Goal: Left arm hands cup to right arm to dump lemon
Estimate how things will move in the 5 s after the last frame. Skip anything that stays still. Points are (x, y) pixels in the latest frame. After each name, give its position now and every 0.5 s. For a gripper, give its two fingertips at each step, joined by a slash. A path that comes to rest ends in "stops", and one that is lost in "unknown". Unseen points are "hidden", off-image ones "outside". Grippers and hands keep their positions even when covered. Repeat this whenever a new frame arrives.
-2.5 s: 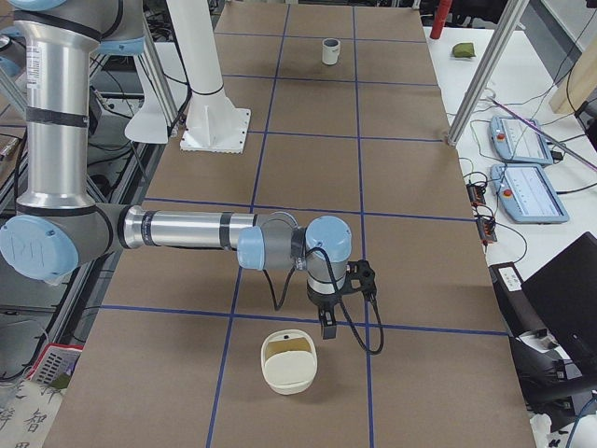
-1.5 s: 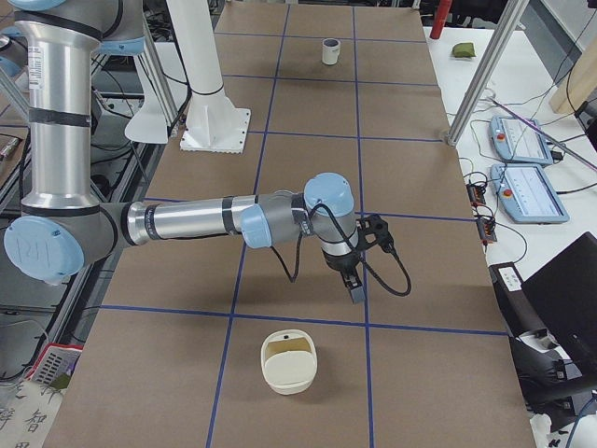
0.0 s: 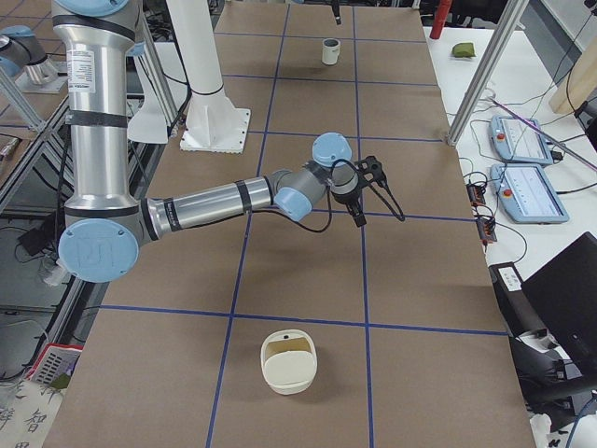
white cup with handle: (330, 51) (330, 51) (330, 51) (332, 51) (340, 49) (349, 48) (362, 49) (371, 58) (367, 67) (362, 70) (359, 73)
robot's left gripper: (339, 21)/(339, 26) (331, 35)/(332, 40) (330, 41)/(331, 46) (330, 43)/(330, 43) (333, 39)/(333, 39) (350, 40)/(350, 40) (362, 41)/(362, 42) (371, 49)/(371, 49) (365, 58)/(366, 59) (360, 63)/(360, 64) (357, 65)/(357, 65)
robot's right gripper: (348, 199)/(360, 223) (347, 197)/(359, 220) (347, 197)/(359, 221) (347, 197)/(359, 220) (357, 180)/(373, 201) (374, 154)/(394, 169) (369, 113)/(389, 122) (353, 85)/(370, 92) (341, 77)/(357, 83) stops

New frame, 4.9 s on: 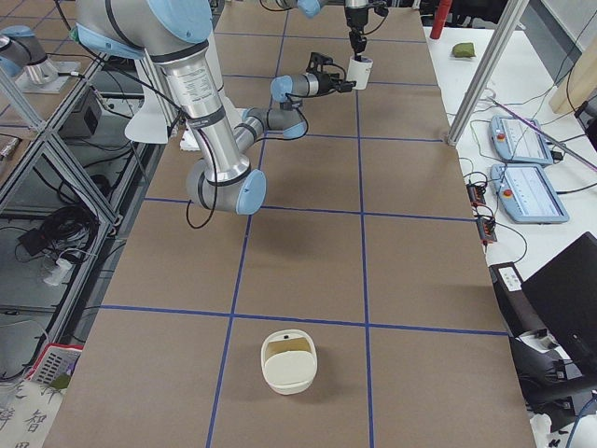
white cup with handle: (359, 73) (356, 73) (353, 74) (350, 75) (349, 74) (348, 74) (353, 80) (363, 90) (369, 110) (375, 123) (375, 142)
robot's left gripper: (358, 65)/(358, 65) (354, 66)/(355, 66) (352, 67)/(353, 68) (349, 67)/(349, 67) (347, 68)/(347, 68) (346, 62)/(349, 65) (354, 39)/(357, 46) (362, 19)/(361, 30) (368, 1)/(363, 13) outside outside
robot's right gripper: (340, 77)/(355, 84) (340, 78)/(356, 85) (342, 78)/(357, 85) (342, 79)/(357, 86) (342, 79)/(357, 86) (341, 78)/(355, 85) (346, 79)/(359, 87) (355, 94)/(367, 104) (359, 113)/(370, 124) (365, 124)/(376, 137) (364, 142)/(375, 159)

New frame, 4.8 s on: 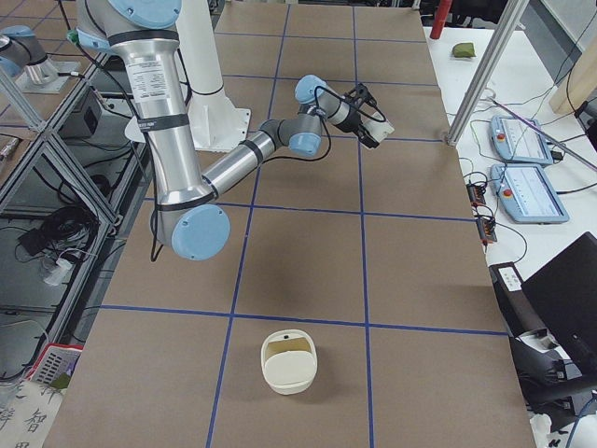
white cup with handle: (379, 130) (371, 157) (350, 208) (323, 244) (296, 275) (284, 284) (289, 297) (290, 303) stops
robot's right gripper: (366, 131)/(377, 146) (359, 160)/(369, 180) (341, 205)/(349, 230) (321, 238)/(322, 269) (295, 256)/(292, 287) (285, 263)/(279, 288) (296, 278)/(288, 297) (295, 286)/(286, 302) (294, 288)/(285, 300) (297, 286)/(288, 295) (295, 287)/(287, 292)

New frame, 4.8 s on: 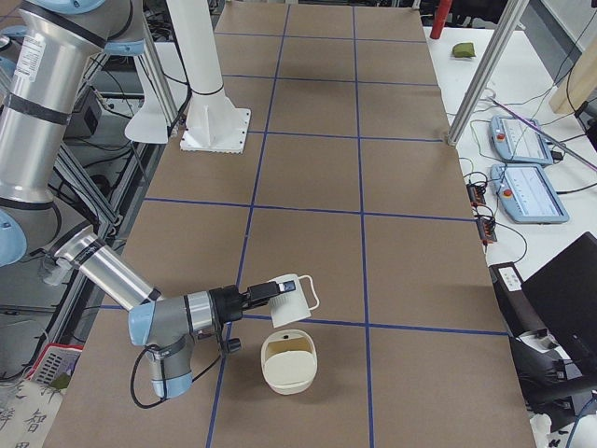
white cup with handle: (289, 301) (285, 305) (282, 309) (281, 312) (281, 313) (280, 312) (275, 306) (270, 299) (264, 293) (273, 284) (285, 275)
robot's right gripper: (296, 286)/(288, 293) (292, 288)/(284, 291) (290, 299)/(283, 295) (288, 305)/(284, 299) (286, 305)/(284, 294) (286, 305)/(284, 293) (286, 303)/(284, 292) (281, 283)/(276, 287) (266, 271)/(264, 290) (247, 267)/(251, 295) (253, 273)/(263, 302)

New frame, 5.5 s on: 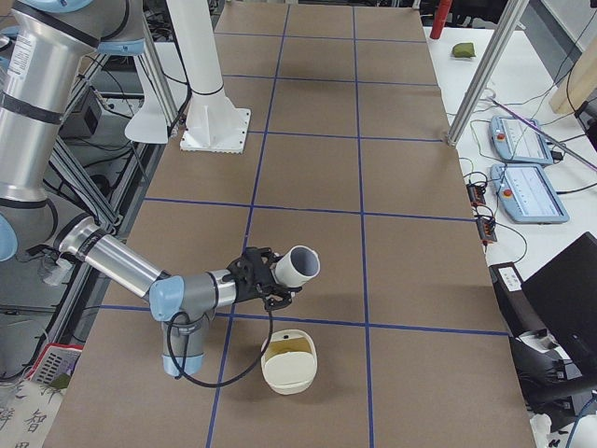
white cup with handle: (297, 267) (338, 230) (380, 192) (407, 157) (395, 127) (387, 110) (384, 104) (381, 98) (376, 93) (369, 93) (367, 91)
robot's left gripper: outside outside outside outside outside (376, 18)/(377, 21) (376, 34)/(381, 36) (373, 53)/(381, 55) (370, 66)/(375, 67) (369, 68)/(374, 69) (364, 73)/(368, 74)
robot's right gripper: (288, 261)/(299, 289) (352, 228)/(366, 254) (396, 190)/(412, 212) (396, 158)/(409, 175) (387, 129)/(398, 142) (380, 113)/(389, 123) (378, 102)/(386, 112) (379, 96)/(387, 106) (371, 97)/(379, 105) (365, 97)/(371, 104) (364, 95)/(370, 102)

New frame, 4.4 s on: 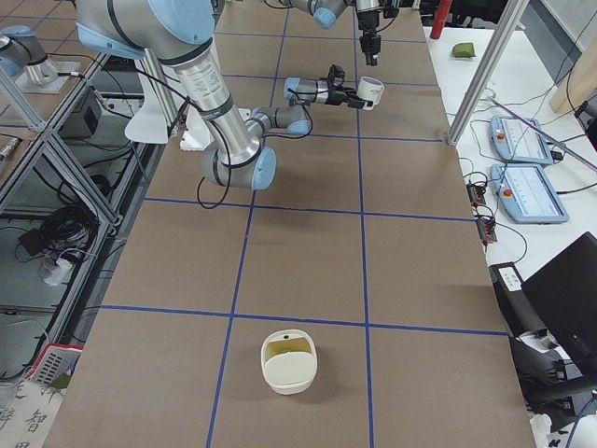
robot's left gripper: (369, 68)/(374, 69) (366, 72)/(370, 73) (363, 75)/(366, 77) (362, 76)/(366, 77) stops
robot's right gripper: (366, 97)/(373, 105) (364, 96)/(370, 103) (363, 95)/(369, 101) (361, 93)/(368, 100) (360, 93)/(367, 99) (360, 93)/(367, 98) (360, 93)/(367, 97) (360, 93)/(367, 96) (356, 96)/(365, 100) (350, 98)/(358, 103) (335, 102)/(345, 105)

